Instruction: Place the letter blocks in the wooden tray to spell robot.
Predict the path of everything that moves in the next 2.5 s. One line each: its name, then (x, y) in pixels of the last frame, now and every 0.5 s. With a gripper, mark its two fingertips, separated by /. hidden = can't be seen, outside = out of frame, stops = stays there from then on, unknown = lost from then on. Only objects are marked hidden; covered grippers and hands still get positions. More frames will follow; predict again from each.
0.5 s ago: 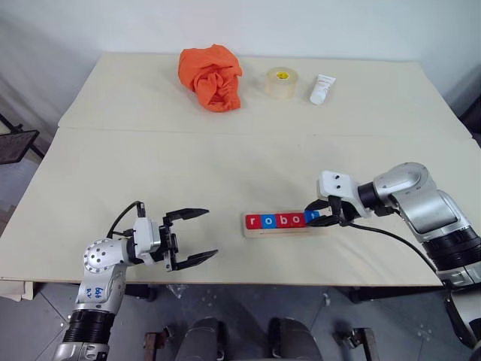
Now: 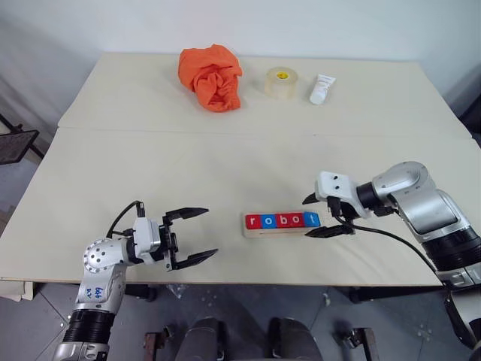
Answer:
right gripper: (302, 203)/(304, 235) (303, 202)/(302, 212) (302, 209)/(303, 211) (300, 208)/(300, 210) (301, 211)/(301, 213) (303, 217)/(304, 219)

